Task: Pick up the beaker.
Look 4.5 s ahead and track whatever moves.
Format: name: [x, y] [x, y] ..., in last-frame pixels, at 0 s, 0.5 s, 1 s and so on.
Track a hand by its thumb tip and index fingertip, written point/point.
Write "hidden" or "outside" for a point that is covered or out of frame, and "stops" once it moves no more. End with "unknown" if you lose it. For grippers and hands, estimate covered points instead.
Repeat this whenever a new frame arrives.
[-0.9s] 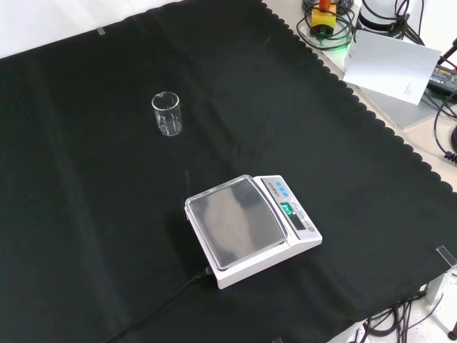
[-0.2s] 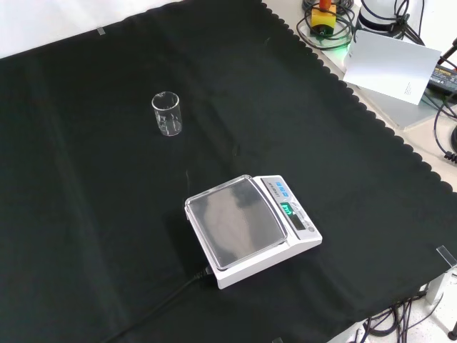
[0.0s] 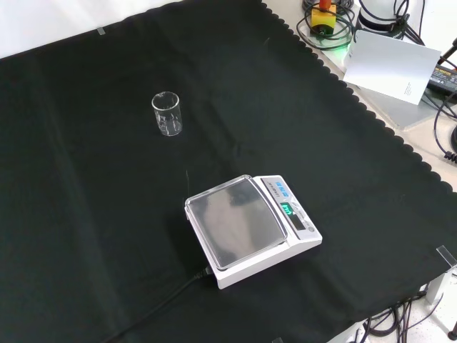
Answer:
white five-fingered robot hand: outside outside [213, 39]/[143, 12] [193, 67]/[129, 44] [182, 89]/[121, 68] [184, 103]/[127, 86] [183, 114]/[127, 98] [179, 121]/[125, 104] [177, 124]/[129, 110] [176, 124]/[141, 111]

